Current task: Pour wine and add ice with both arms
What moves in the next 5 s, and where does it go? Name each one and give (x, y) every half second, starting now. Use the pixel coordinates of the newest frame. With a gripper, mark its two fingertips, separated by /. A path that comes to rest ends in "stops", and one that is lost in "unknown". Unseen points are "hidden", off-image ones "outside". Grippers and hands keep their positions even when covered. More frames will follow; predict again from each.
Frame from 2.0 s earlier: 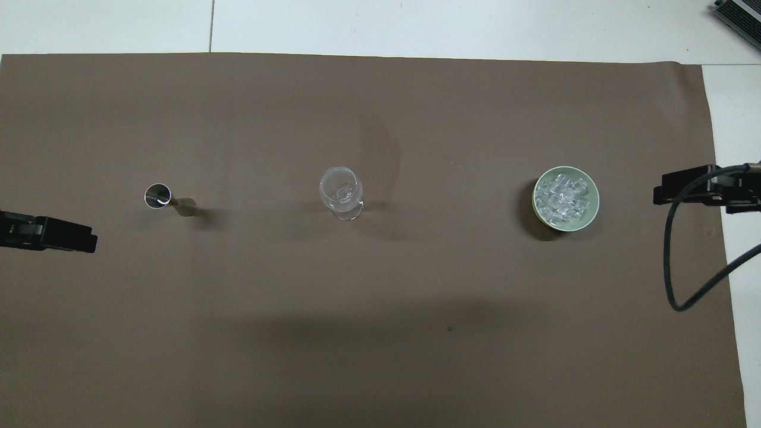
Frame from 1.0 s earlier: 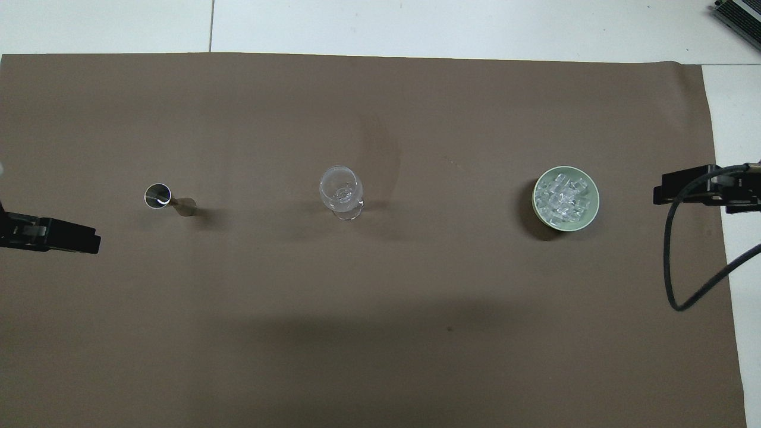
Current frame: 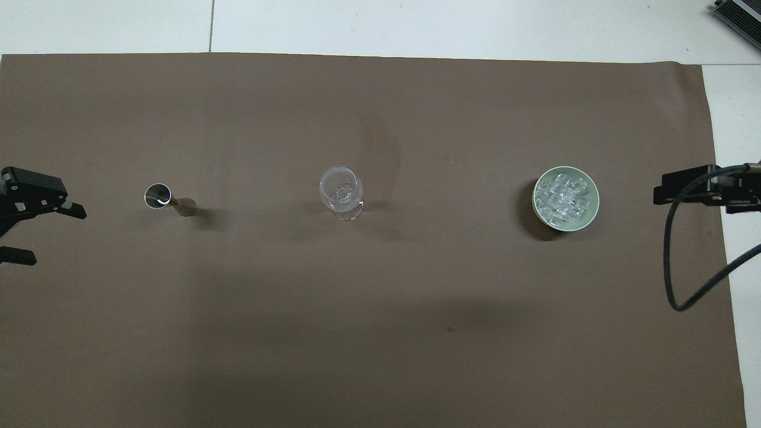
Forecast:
robot's left gripper: (77, 211)/(28, 253) (96, 199)/(67, 250) (89, 180)/(78, 234) (100, 172)/(100, 221) (119, 176)/(123, 220) (145, 180)/(150, 222) (161, 180)/(167, 222) (163, 176)/(170, 218) (167, 177)/(173, 217) (173, 184)/(177, 211) (176, 189)/(178, 206)

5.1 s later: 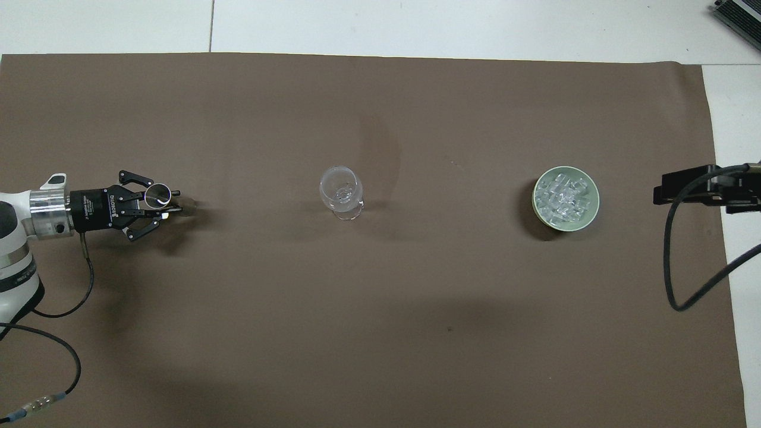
steel jigger: (170, 200) (171, 201) (174, 201) (172, 197) (159, 186) (173, 181) (210, 177) (249, 170) (280, 172) (298, 174) (308, 177)
robot's left gripper: (176, 190)/(178, 206) (177, 193)/(179, 203) (181, 194)/(182, 204) (179, 190)/(180, 200) (166, 180)/(167, 190) (181, 177)/(181, 189) (215, 173)/(216, 185) (251, 166)/(253, 178) (278, 168)/(280, 180) (295, 171)/(297, 183) (302, 171)/(303, 183)

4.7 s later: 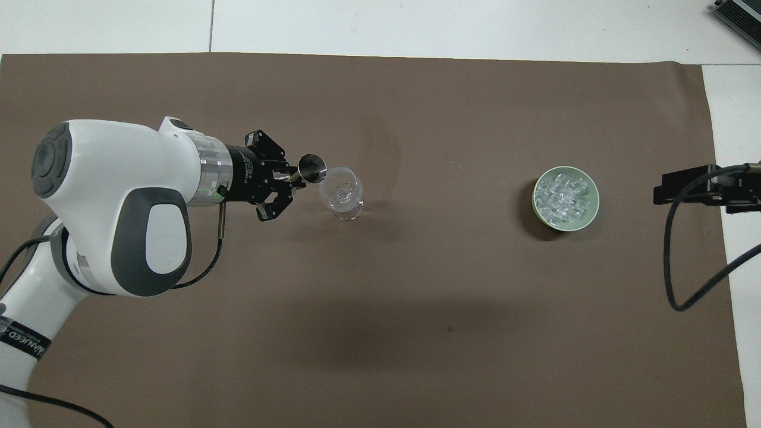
steel jigger: (303, 174) (312, 179) (313, 170) (314, 163) (316, 162) (317, 164) (319, 165) stops
robot's left gripper: (297, 169)/(299, 180) (302, 172)/(303, 184) (298, 162)/(299, 174) (297, 152)/(298, 164) stops

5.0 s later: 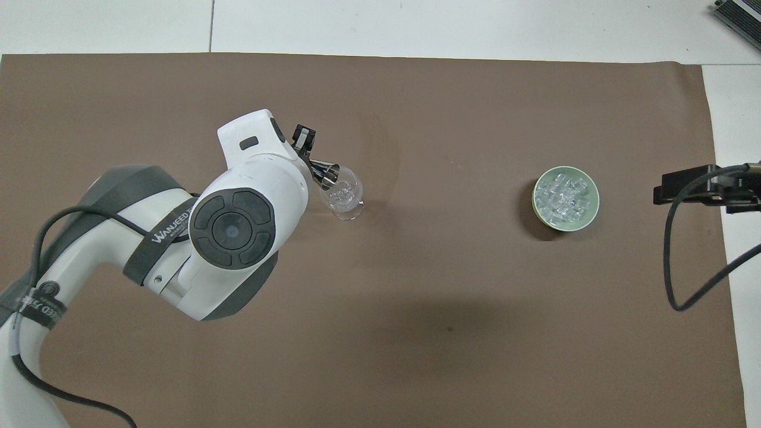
steel jigger: (319, 171) (317, 170) (317, 170) (317, 171) (320, 167) (318, 165) (318, 163) (322, 167) (320, 171) (282, 164) (222, 165)
robot's left gripper: (302, 151)/(298, 162) (300, 148)/(295, 159) (300, 147)/(294, 158) (300, 151)/(294, 161) (300, 143)/(294, 154) (298, 138)/(291, 149) (298, 137)/(291, 148) (303, 144)/(297, 155) (312, 158)/(310, 171) (285, 160)/(285, 173) (222, 156)/(223, 168)
robot's right gripper: (728, 204)/(659, 196) (728, 204)/(659, 196) (728, 204)/(659, 196) (728, 204)/(659, 196) (728, 204)/(659, 196) (728, 204)/(659, 196) (729, 187)/(660, 183) (728, 186)/(660, 184) (727, 188)/(658, 187) (709, 189)/(644, 190) (672, 174)/(614, 174)

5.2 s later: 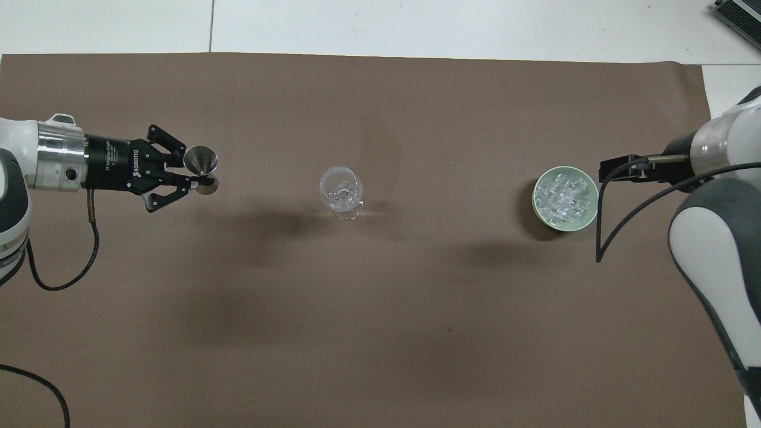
steel jigger: (202, 170) (177, 182) (161, 193) (156, 204) (156, 209) stops
clear ice cube: (561, 196) (561, 196) (561, 196) (561, 196) (561, 196) (561, 196) (562, 196) (572, 187) (598, 168) (590, 163) (544, 165)
robot's left gripper: (209, 164)/(210, 175) (184, 175)/(186, 186) (170, 186)/(172, 195) (162, 197)/(165, 206) (162, 202)/(165, 212) (165, 204)/(167, 214) (154, 193)/(164, 229) (122, 182)/(124, 226) (82, 147)/(73, 195) (43, 129)/(17, 172) (40, 133)/outside
robot's right gripper: (657, 175)/(602, 175) (619, 174)/(572, 174) (598, 185)/(555, 186) (589, 190)/(549, 191) (586, 192)/(550, 192) (579, 192)/(552, 193) (571, 192)/(561, 192) (583, 178)/(572, 178) (606, 158)/(593, 158) (609, 151)/(595, 152) (545, 156)/(530, 156)

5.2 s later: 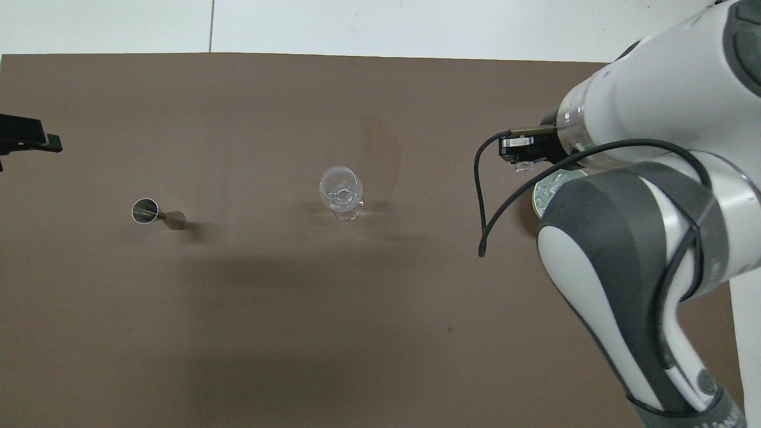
clear ice cube: (524, 165) (452, 165) (411, 164) hidden hidden hidden hidden hidden hidden (342, 191) (342, 191)
robot's left gripper: (50, 140)/outside (79, 209)/(10, 215) (90, 232)/(22, 235) (89, 233)/(21, 235) (77, 229)/(7, 232) (63, 226)/outside stops
robot's right gripper: (529, 156)/(513, 156) (447, 156)/(432, 155) (402, 154)/(387, 153) (349, 153)/(336, 150) (339, 161)/(326, 159) (348, 165)/(334, 163) (347, 171)/(333, 169) (346, 174)/(328, 172) (353, 175)/(329, 172) (429, 156)/(384, 151) (546, 159)/(478, 152)

